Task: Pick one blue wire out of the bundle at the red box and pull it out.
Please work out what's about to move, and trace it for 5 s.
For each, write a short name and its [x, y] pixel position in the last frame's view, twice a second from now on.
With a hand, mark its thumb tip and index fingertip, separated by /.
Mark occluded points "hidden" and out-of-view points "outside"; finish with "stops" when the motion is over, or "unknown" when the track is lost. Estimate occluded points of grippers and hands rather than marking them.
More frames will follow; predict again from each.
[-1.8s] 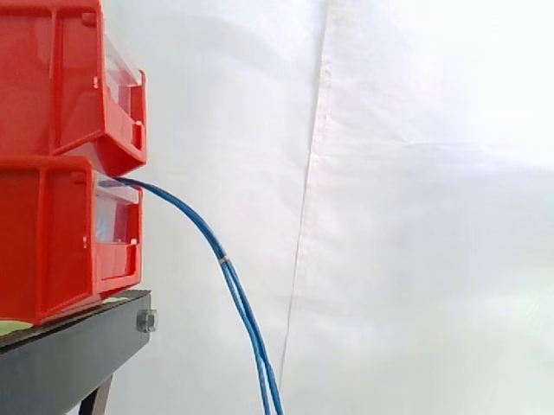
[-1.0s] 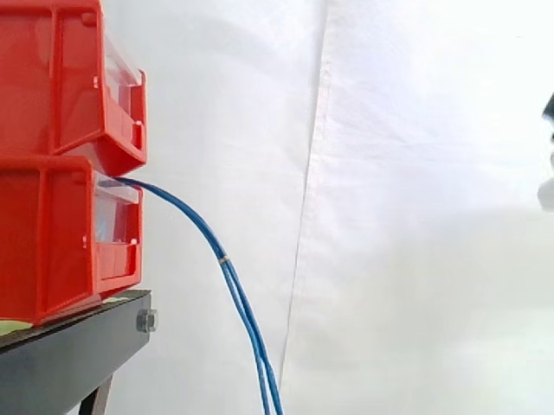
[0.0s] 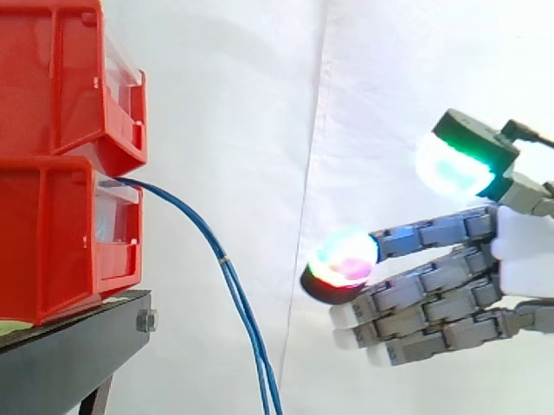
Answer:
five-fingered robot hand: [440, 169]/[331, 262] [368, 217]/[249, 318] [309, 254]/[183, 360] [303, 232]/[178, 335] [298, 235]/[178, 333] [280, 241]/[182, 326] [265, 244]/[185, 319] [256, 250]/[187, 314] [242, 248]/[188, 298] [240, 243]/[187, 292] [239, 243]/[187, 286]

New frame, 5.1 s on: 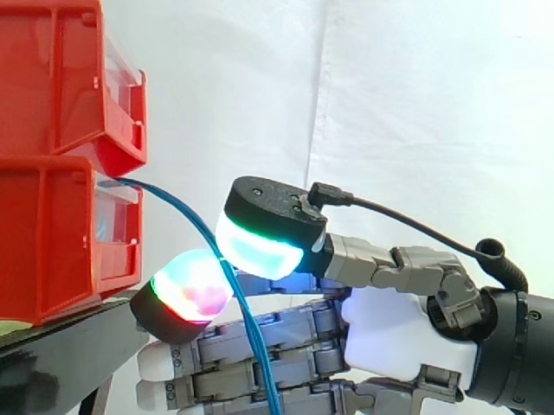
blue wire bundle: [226, 265] [231, 263] [237, 262] [240, 261] [246, 258] [254, 255] [257, 253] [259, 250] [268, 248] [279, 244] [291, 237]
five-fingered robot hand: [238, 243]/[187, 284] [239, 238]/[191, 279] [240, 234]/[194, 273] [241, 230]/[197, 270] [248, 224]/[204, 264] [255, 223]/[212, 259] [256, 220]/[216, 256] [256, 214]/[219, 251] [263, 211]/[228, 248] [270, 206]/[237, 242] [280, 200]/[244, 232]

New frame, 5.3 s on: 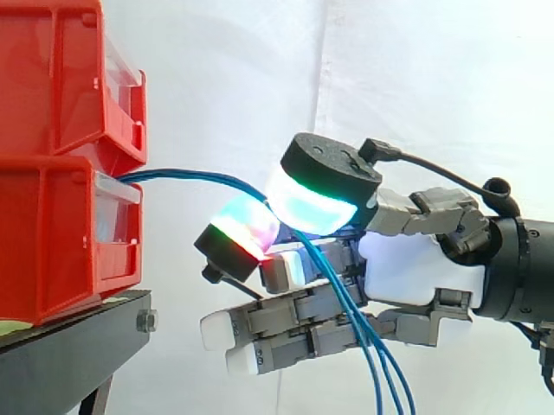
blue wire bundle: [294, 233] [305, 230] [304, 230] [303, 230] [306, 231] [300, 227] [311, 224] [336, 212] [327, 191] [339, 188] [338, 190]
five-fingered robot hand: [289, 199]/[246, 223] [287, 157]/[246, 221] [283, 178]/[249, 219] [282, 182]/[249, 218] [281, 179]/[248, 218] [281, 180]/[249, 217] [281, 174]/[251, 213] [284, 153]/[256, 192] [289, 131]/[259, 170] [288, 126]/[258, 167] [282, 129]/[258, 171]

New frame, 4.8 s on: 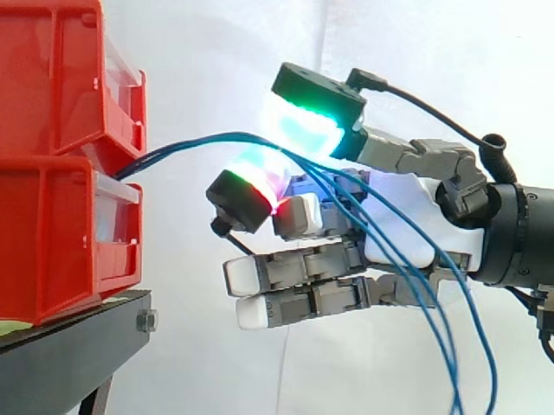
blue wire bundle: [339, 188] [336, 192] [341, 191] [344, 192] [333, 191] [327, 184] [322, 179] [319, 178] [315, 178] [304, 177] [316, 180]
five-fingered robot hand: [282, 127]/[258, 169] [282, 131]/[257, 173] [296, 86]/[255, 172] [306, 76]/[259, 171] [295, 117]/[267, 173] [293, 124]/[263, 163] [294, 122]/[259, 157] [296, 123]/[260, 157] [298, 126]/[257, 157] stops

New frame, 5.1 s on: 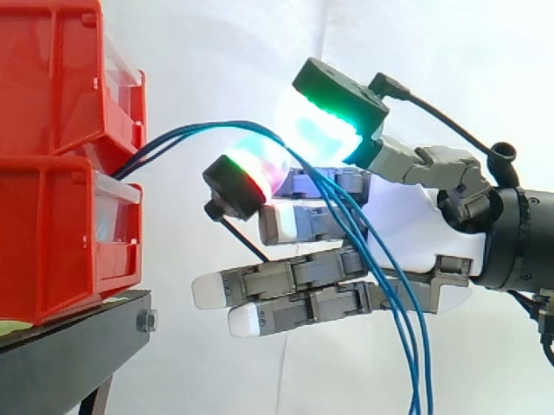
blue wire bundle: [319, 181] [311, 181] [324, 185] [334, 191] [331, 189] [327, 188] [322, 186] [314, 186] [313, 188] [318, 191] [323, 193]
five-fingered robot hand: [298, 126]/[257, 159] [298, 134]/[257, 163] [301, 132]/[260, 164] [298, 130]/[265, 168] [298, 129]/[265, 168] [298, 130]/[264, 168] [299, 134]/[261, 168] [297, 139]/[261, 169] [300, 146]/[254, 170] [298, 132]/[254, 170] [296, 119]/[255, 170]

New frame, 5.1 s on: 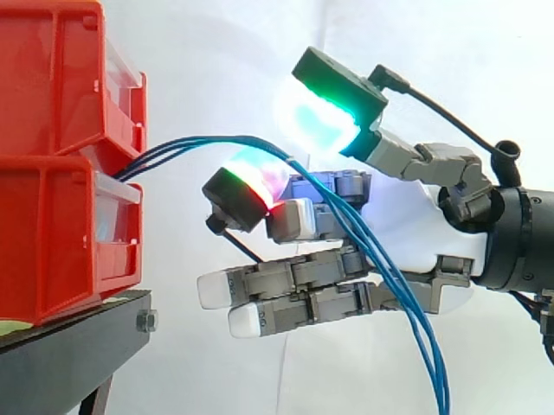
blue wire bundle: [325, 194] [318, 197] [311, 200] [311, 185] [310, 192] [300, 208] [291, 224] [285, 225] [279, 223] [276, 224] [266, 227]
five-fingered robot hand: [295, 116]/[255, 170] [295, 133]/[257, 175] [295, 150]/[259, 180] [296, 137]/[257, 162] [296, 146]/[261, 173] [297, 159]/[252, 190] [298, 172]/[244, 207] [296, 169]/[247, 202] [293, 163]/[253, 192] [292, 167]/[249, 195] [287, 175]/[243, 200]

